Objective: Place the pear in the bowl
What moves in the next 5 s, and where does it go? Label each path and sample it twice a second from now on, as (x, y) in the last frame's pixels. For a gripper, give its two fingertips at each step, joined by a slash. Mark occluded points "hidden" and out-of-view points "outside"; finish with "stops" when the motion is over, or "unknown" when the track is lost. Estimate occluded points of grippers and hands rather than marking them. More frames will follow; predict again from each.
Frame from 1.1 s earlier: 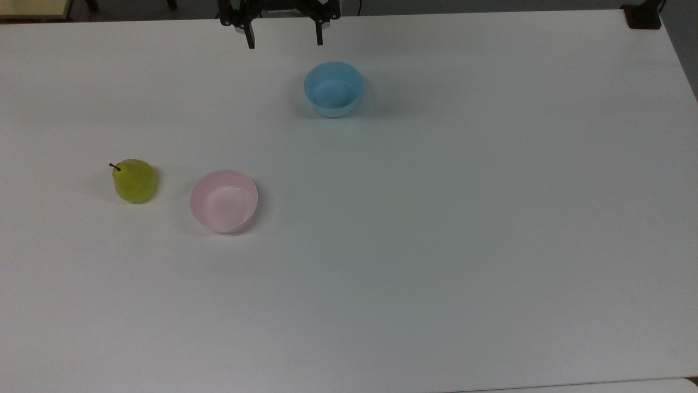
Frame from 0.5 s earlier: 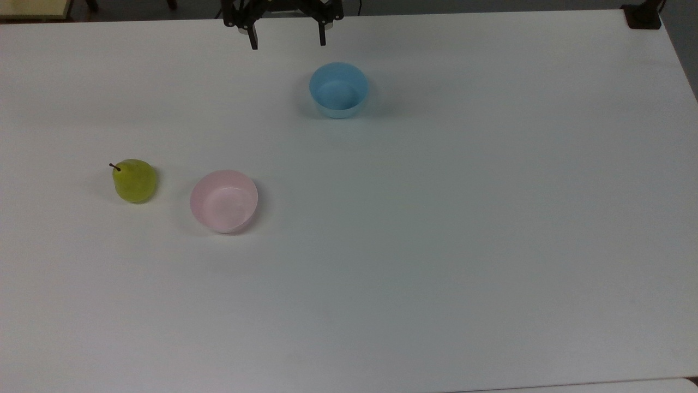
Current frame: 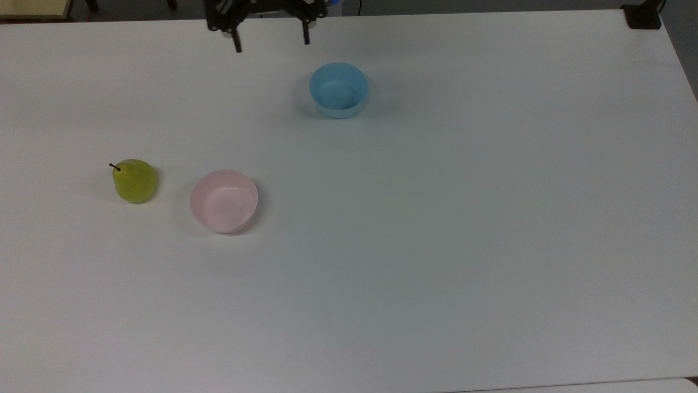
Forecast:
green pear: (135, 181) (135, 181) (135, 181) (135, 181) (135, 181) (131, 179) (150, 166) (197, 148) (230, 168) (224, 194) (224, 200)
gripper: (239, 49)/(301, 41) (149, 70)/(209, 58) (100, 113)/(157, 114) (91, 150)/(139, 161) (107, 167)/(152, 178) (119, 172)/(149, 179) (114, 147)/(147, 153) (177, 139)/(214, 142) (210, 161)/(247, 165) (206, 186)/(240, 190) (207, 192)/(240, 196)

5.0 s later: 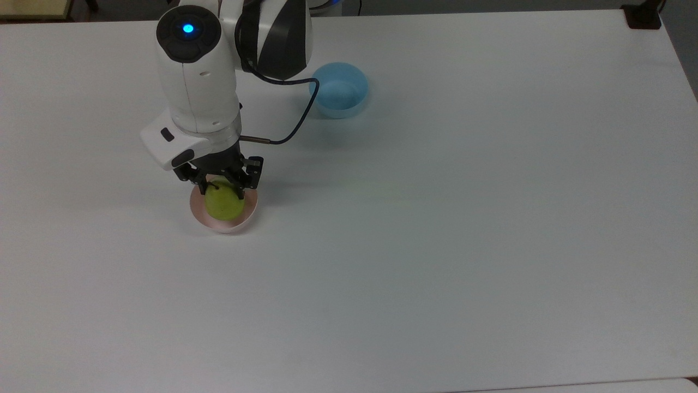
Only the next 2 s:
gripper: (207, 191)/(240, 195) (207, 195)/(239, 199) (193, 188)/(240, 197) (184, 156)/(237, 165) (211, 40)/(272, 47)

